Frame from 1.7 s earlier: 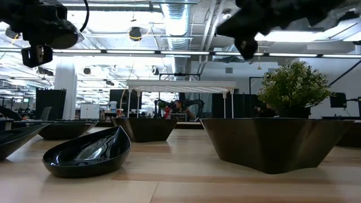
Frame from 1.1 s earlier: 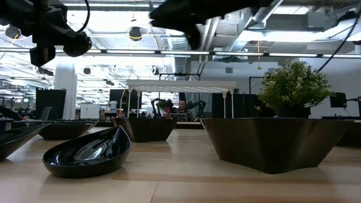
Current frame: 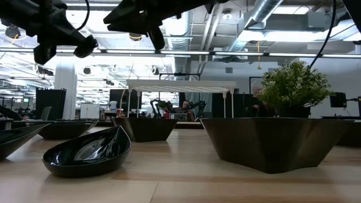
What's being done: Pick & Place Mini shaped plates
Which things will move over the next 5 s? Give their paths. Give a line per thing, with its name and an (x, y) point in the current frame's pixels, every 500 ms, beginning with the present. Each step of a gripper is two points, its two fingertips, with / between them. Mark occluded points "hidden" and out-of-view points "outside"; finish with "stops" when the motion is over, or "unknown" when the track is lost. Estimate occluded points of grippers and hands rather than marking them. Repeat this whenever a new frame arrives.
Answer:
mini black dish: (86, 48) (89, 47) (91, 47) (89, 49) (90, 50) (97, 52) (101, 52) (102, 51) (104, 50) (106, 48) (109, 49)
mini black dish: (85, 46) (88, 45) (89, 45) (88, 47) (89, 48) (95, 49) (98, 49) (99, 45) (98, 41) (93, 34) (72, 39)
robot's left gripper: (92, 58)/(92, 58) (93, 56)/(93, 56) (94, 56)/(94, 56) (92, 58)/(92, 58) (93, 58)/(93, 58) (100, 58)/(100, 58) (100, 58)/(100, 58) (102, 55)/(102, 55) (102, 54)/(102, 54) (99, 48)/(99, 48) (84, 56)/(84, 56)
robot's right gripper: (106, 19)/(109, 25) (106, 15)/(108, 20) (106, 12)/(109, 18) (106, 36)/(109, 41) (104, 32)/(107, 37) (107, 38)/(110, 42) (110, 43)/(114, 48) (111, 45)/(111, 46) (111, 46)/(111, 46) (113, 48)/(113, 48) (116, 50)/(116, 50)

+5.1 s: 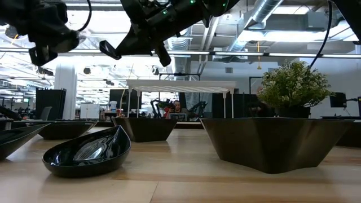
mini black dish: (110, 50) (110, 45) (113, 41) (116, 37) (123, 38) (135, 48) (146, 58) (152, 63) (152, 64) (152, 67) (148, 73)
robot's left gripper: (81, 60)/(81, 60) (51, 93)/(51, 93) (40, 101)/(40, 101) (13, 133)/(13, 133) (18, 138)/(18, 138) (22, 138)/(23, 137) (22, 135)/(23, 135) (39, 101)/(39, 100) (75, 44)/(75, 43) (82, 22)/(82, 22) (83, 20)/(83, 19)
robot's right gripper: (117, 51)/(117, 51) (117, 46)/(117, 46) (122, 43)/(122, 43) (124, 36)/(124, 36) (128, 38)/(128, 38) (141, 51)/(141, 51) (150, 57)/(150, 57) (156, 62)/(156, 62) (156, 64)/(156, 64) (155, 66)/(155, 66) (151, 76)/(151, 76)

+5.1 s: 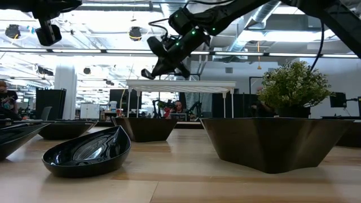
robot's left gripper: (83, 20)/(83, 19) (84, 19)/(84, 18) (84, 19)/(84, 18) (81, 17)/(81, 16) (81, 17)/(81, 16) (83, 21)/(83, 20) (85, 26)/(85, 25) (85, 26)/(85, 25) (85, 26)/(85, 25) (79, 40)/(79, 40) (59, 68)/(59, 67)
robot's right gripper: (150, 74)/(150, 74) (152, 75)/(153, 76) (153, 74)/(154, 75) (148, 42)/(149, 42) (156, 50)/(156, 50) (153, 68)/(153, 68) (154, 69)/(154, 69) (152, 79)/(152, 79) (151, 77)/(151, 77) (160, 33)/(160, 33) (208, 7)/(208, 7)

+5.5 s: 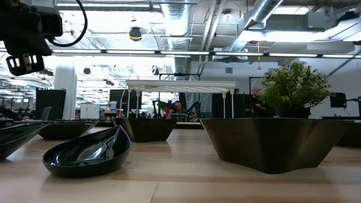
robot's left gripper: (53, 75)/(53, 74) (31, 90)/(31, 90) outside outside (12, 137)/(20, 133) (16, 142)/(23, 139) (16, 142)/(23, 139) (11, 143)/(18, 140) (17, 142)/(23, 139) (26, 143)/(33, 140) (27, 144)/(33, 142)
robot's right gripper: outside outside outside outside outside outside (274, 14)/(274, 14) (300, 2)/(300, 2) (301, 9)/(301, 9) stops

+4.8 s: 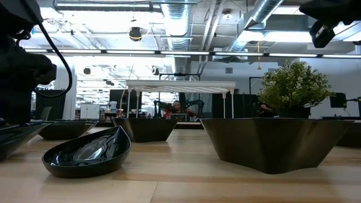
mini black dish: hidden hidden hidden hidden hidden (9, 83) (63, 65) (117, 47) (149, 41) (150, 54) (150, 67)
robot's left gripper: (27, 144)/(33, 141) (28, 144)/(32, 142) (30, 144)/(30, 144) (30, 143)/(31, 143) (25, 134)/(26, 134) (47, 101)/(47, 101) (97, 63)/(97, 63) (125, 45)/(125, 45) (151, 55)/(151, 55) (148, 68)/(148, 68) (142, 74)/(142, 74)

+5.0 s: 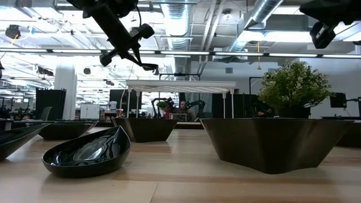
mini black dish: (150, 67) (151, 68) (152, 70) (151, 72) (151, 74) (150, 78) (149, 81) hidden hidden hidden hidden
robot's left gripper: (142, 74)/(142, 74) (145, 71)/(145, 71) (146, 77)/(146, 77) (144, 78)/(144, 78) (143, 79)/(143, 79) (144, 80)/(144, 80) (144, 81)/(145, 80) (145, 76)/(148, 75) (152, 56)/(155, 54) (154, 40)/(157, 36) (105, 41)/(109, 37)

